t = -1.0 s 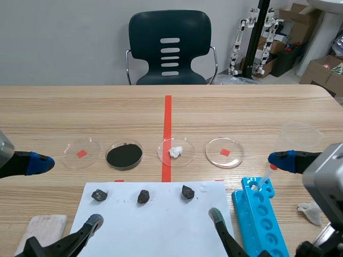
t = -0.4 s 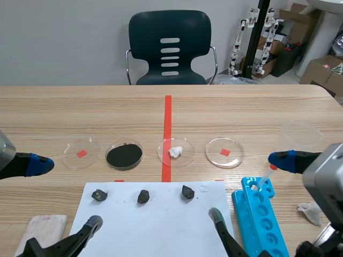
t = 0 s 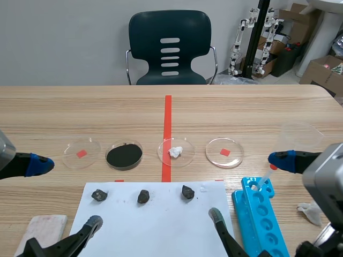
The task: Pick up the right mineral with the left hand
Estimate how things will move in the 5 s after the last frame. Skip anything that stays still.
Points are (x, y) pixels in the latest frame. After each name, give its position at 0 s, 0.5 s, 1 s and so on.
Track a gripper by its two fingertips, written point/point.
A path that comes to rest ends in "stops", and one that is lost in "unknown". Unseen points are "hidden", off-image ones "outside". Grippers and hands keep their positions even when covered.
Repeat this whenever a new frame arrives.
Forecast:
robot's left gripper: (48, 168)/(92, 214) (49, 162)/(95, 204) (72, 143)/(115, 165) (102, 153)/(143, 158) (127, 169)/(171, 172) (149, 180)/(192, 185) (165, 183)/(208, 195) (157, 184)/(198, 197) (164, 186)/(191, 193) (173, 188)/(182, 191) (175, 187)/(182, 189)

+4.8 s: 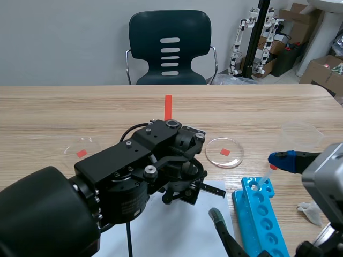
dark gray mineral: hidden hidden hidden (100, 132) (86, 134) (75, 153) (74, 172) stops
robot's left gripper: (175, 187)/(182, 189) (188, 173)/(195, 175) (151, 138)/(157, 140) (112, 140)/(117, 142) (75, 129)/(81, 132) (62, 161)/(68, 166) (65, 171)/(70, 177) stops

